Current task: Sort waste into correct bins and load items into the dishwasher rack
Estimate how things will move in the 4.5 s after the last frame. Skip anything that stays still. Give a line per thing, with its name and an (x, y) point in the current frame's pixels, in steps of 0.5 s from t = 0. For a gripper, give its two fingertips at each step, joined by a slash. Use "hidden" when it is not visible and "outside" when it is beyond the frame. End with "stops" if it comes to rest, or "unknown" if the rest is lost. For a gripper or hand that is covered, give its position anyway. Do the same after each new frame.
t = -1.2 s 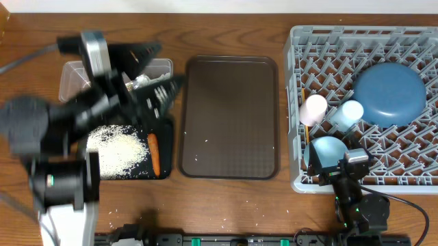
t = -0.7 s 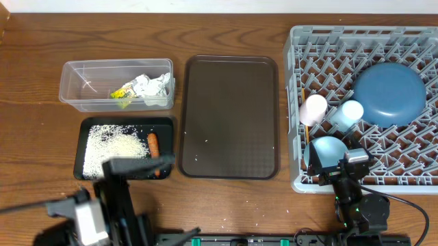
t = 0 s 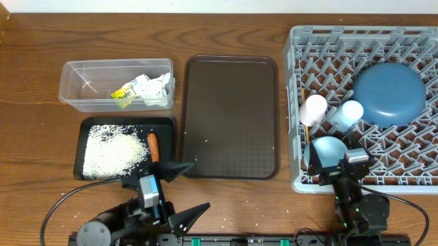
robot's left gripper: (194, 163)/(209, 203) (172, 139)/(198, 165) (135, 137)/(169, 139) (128, 140)/(163, 140) (124, 140)/(160, 140) stops

